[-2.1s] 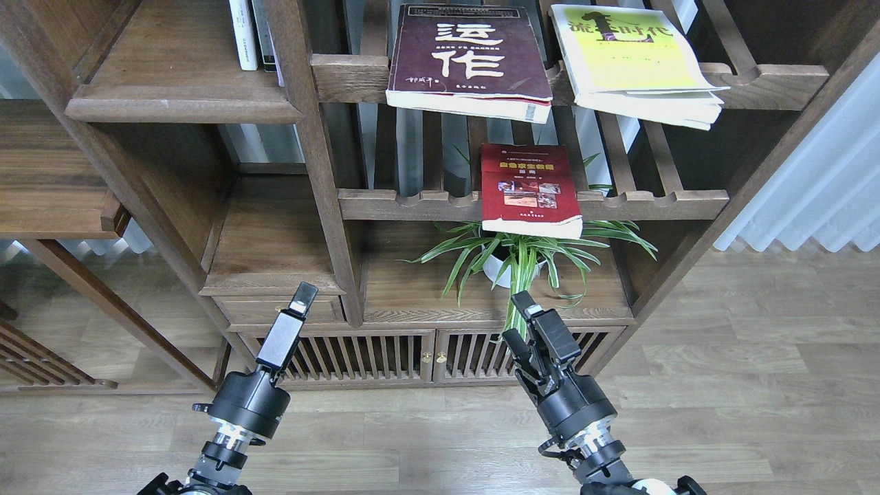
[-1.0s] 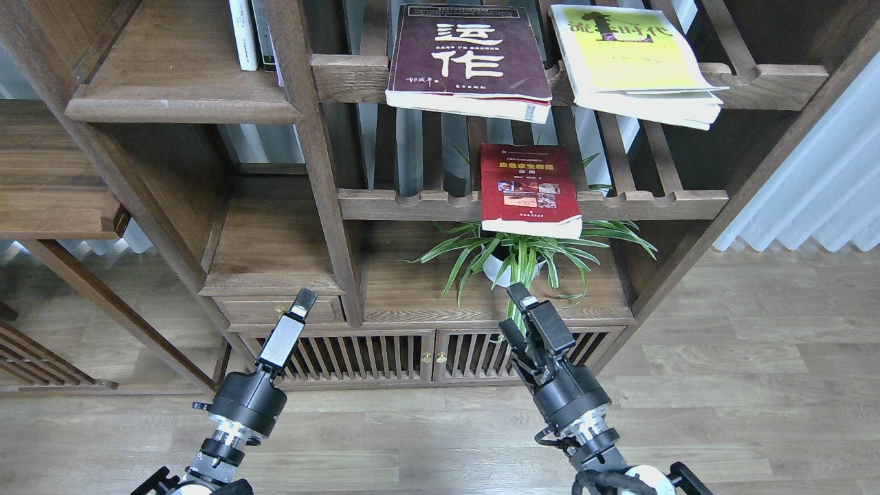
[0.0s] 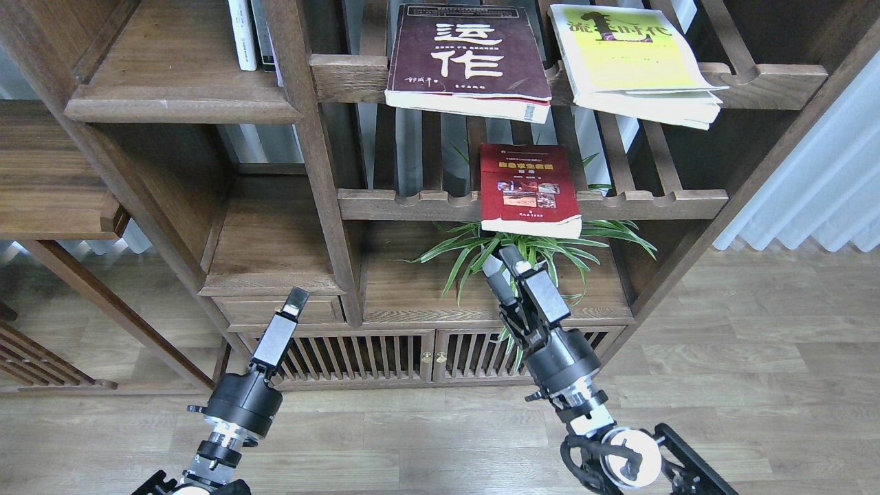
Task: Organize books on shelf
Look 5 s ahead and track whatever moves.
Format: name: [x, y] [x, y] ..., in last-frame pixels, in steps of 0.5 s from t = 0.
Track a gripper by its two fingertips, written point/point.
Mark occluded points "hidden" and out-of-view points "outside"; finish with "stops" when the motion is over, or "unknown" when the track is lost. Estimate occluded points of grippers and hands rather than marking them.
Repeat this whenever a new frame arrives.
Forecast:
red book: [529, 190] [529, 190] [529, 190] [529, 190] [529, 190] [529, 190] [529, 190] [529, 189] [528, 187] [507, 176] [477, 212]
robot's left gripper: [277, 286]/[335, 316] [259, 287]/[320, 312] [250, 296]/[312, 319] [246, 297]/[309, 320] [224, 300]/[288, 320] [205, 308]/[270, 326] [198, 308]/[264, 325] stops
robot's right gripper: [525, 241]/[468, 268] [514, 251]/[458, 280] [523, 265]/[469, 292] [575, 230]/[518, 239] [540, 253]/[487, 269] [531, 236]/[480, 248] [548, 213]/[497, 221] [552, 210]/[512, 216] [533, 199]/[526, 200] [508, 189]/[506, 189] [490, 235]/[488, 235]

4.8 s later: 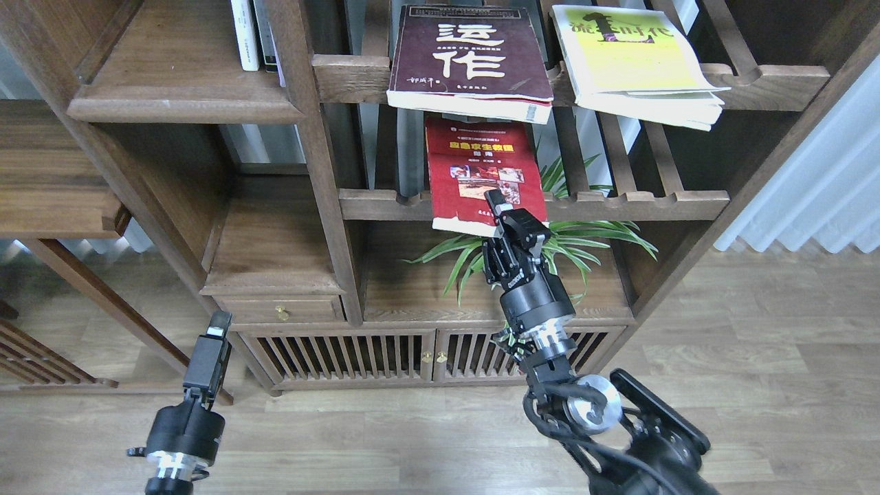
red book: [484, 173] [464, 281] [414, 352] [358, 400] [350, 414] [357, 408] [358, 409] [356, 412] [356, 404] [356, 399] [343, 390]
robot's left gripper: [197, 317]/[264, 333] [229, 325]/[290, 345] [228, 341]/[284, 368] [237, 349]/[286, 386] [292, 349]/[336, 392] [313, 367]/[355, 412] [339, 382]/[355, 400] [342, 394]/[345, 397] [327, 391]/[329, 393] [326, 384]/[328, 386] [323, 377]/[325, 379]
robot's right gripper: [490, 201]/[488, 201] [475, 319]/[472, 320] [415, 379]/[412, 381] [374, 414]/[371, 418] [366, 429]/[363, 432] [365, 427]/[363, 430] [366, 424]/[363, 427] [370, 422]/[364, 430] [419, 400]/[380, 450] stops

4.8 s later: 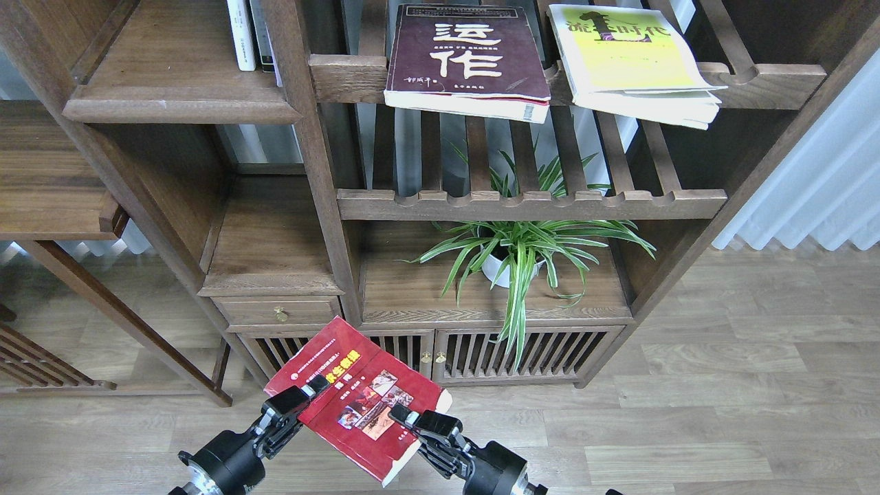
red book: [356, 399] [326, 378] [296, 357] [255, 316] [204, 255] [179, 219] [152, 139] [114, 31] [121, 12] [121, 5] [118, 3]
robot's left gripper: [327, 384]/[329, 386] [319, 373]/[321, 375] [256, 328]/[259, 331] [227, 264]/[230, 267] [183, 245]/[187, 248] [147, 204]/[150, 207] [103, 95]/[107, 98] outside outside outside outside
robot's right gripper: [424, 397]/[385, 447] [423, 397]/[385, 446] [436, 383]/[399, 430] [455, 356]/[416, 398] [460, 354]/[421, 394] [475, 350]/[434, 386] [481, 352]/[441, 388] [482, 358]/[442, 394] stops

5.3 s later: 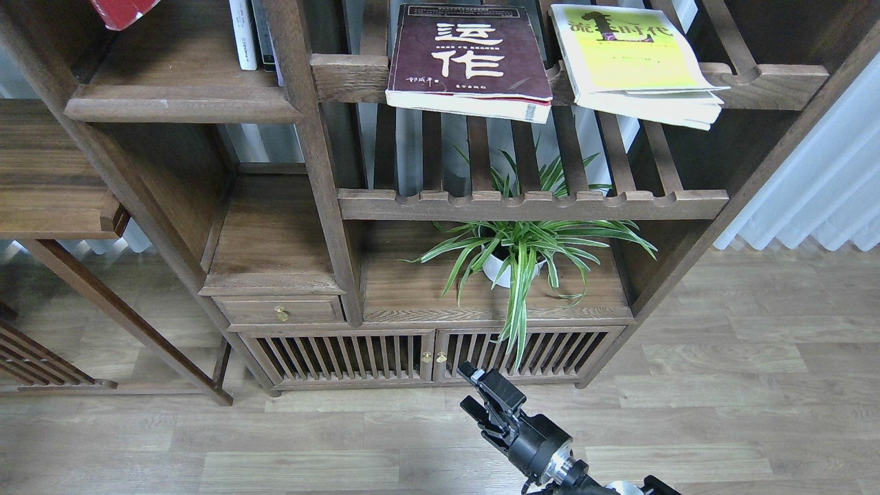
red book: [124, 3] [150, 0] [183, 0] [204, 3] [206, 15] [209, 26] stops
robot's left gripper: outside outside outside outside outside outside outside outside outside [80, 88]/[126, 160] [62, 106]/[112, 174]
robot's right gripper: [482, 364]/[441, 399] [480, 364]/[440, 400] [477, 362]/[436, 398] [474, 357]/[433, 394] [475, 355]/[434, 391] [476, 352]/[434, 388] [477, 347]/[434, 382] [484, 345]/[440, 378] [479, 325]/[434, 358] [520, 281]/[470, 305] [617, 188]/[554, 208]

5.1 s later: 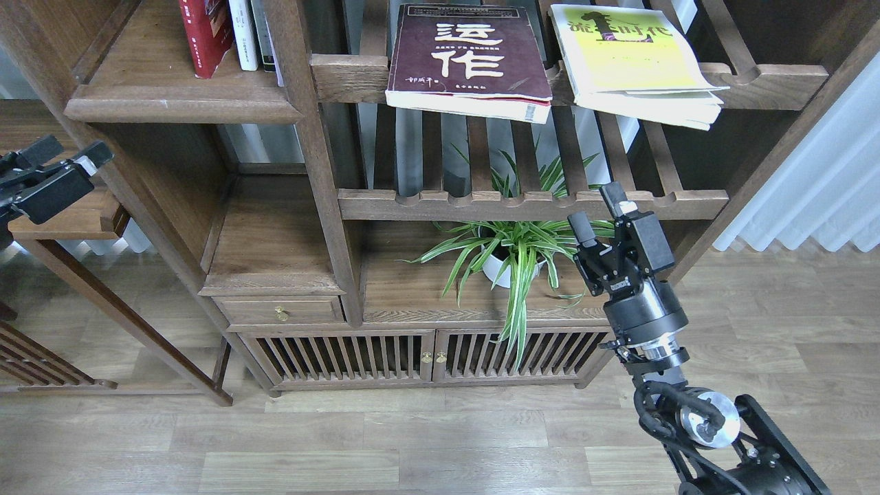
yellow-green book: [634, 62] [634, 62] [634, 62] [634, 62] [634, 62] [634, 62] [635, 56] [659, 53] [721, 72] [785, 140] [659, 234]
robot's left gripper: [62, 106]/[112, 174] [64, 111]/[114, 178] [63, 106]/[113, 174] [60, 103]/[112, 171] [64, 105]/[115, 172] [62, 103]/[114, 171] [60, 100]/[113, 168] [65, 103]/[117, 170] [81, 123]/[131, 187] [101, 144]/[148, 204] [169, 221]/[212, 271]
robot's right gripper: [621, 184]/[557, 205] [640, 134]/[573, 164] [655, 82]/[584, 113] [680, 79]/[607, 107] [670, 64]/[598, 93] [671, 55]/[605, 81] [646, 62]/[625, 70] [661, 53]/[652, 56] [718, 99]/[713, 100] [803, 190]/[798, 190] [702, 275]/[698, 275]

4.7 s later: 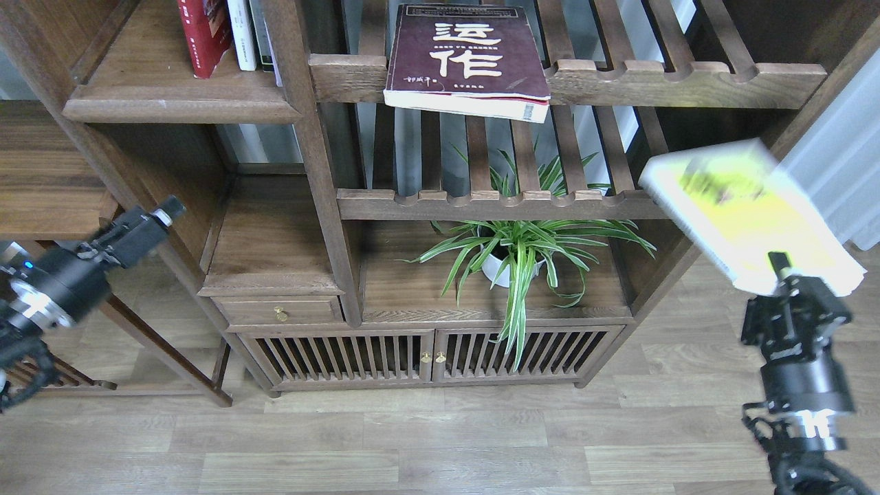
yellow-green book: [751, 219] [592, 246] [450, 270] [427, 292] [412, 319] [396, 346] [398, 359] [376, 363] [278, 367] [193, 348] [109, 242]
robot's left gripper: [136, 171]/[182, 226] [212, 246]/[261, 289] [287, 245]/[343, 269] [314, 280]/[367, 300] [342, 305]/[390, 326] [375, 337]/[377, 338] [381, 343]/[382, 343] [364, 339]/[366, 339] [285, 357]/[286, 358] [175, 318]/[176, 320] [87, 225]/[88, 227]
robot's right gripper: [780, 245]/[775, 245] [619, 286]/[615, 286] [482, 285]/[479, 287] [454, 294]/[450, 296] [433, 337]/[430, 339] [425, 355]/[421, 358] [442, 356]/[399, 391] [444, 360]/[395, 407] [463, 358]/[414, 401] stops

